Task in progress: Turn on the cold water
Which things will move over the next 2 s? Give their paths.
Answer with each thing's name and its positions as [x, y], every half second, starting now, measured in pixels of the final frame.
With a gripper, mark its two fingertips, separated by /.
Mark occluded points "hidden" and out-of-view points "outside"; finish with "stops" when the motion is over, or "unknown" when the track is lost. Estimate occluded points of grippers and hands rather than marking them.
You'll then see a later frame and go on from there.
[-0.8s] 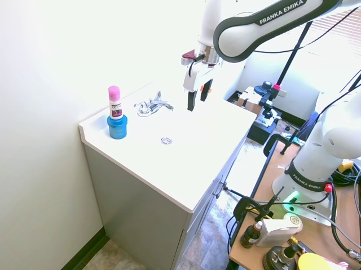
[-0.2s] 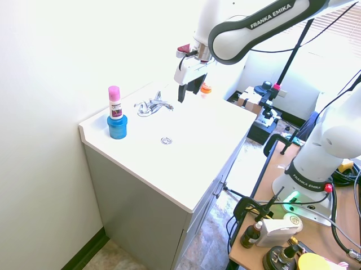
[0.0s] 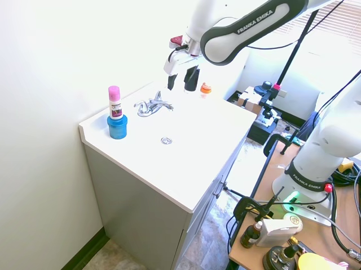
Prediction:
robot gripper with black fingers: [170, 89]/[186, 82] [158, 82]/[174, 75] [160, 85]/[175, 78] [162, 88]/[178, 81] [166, 92]/[182, 84]

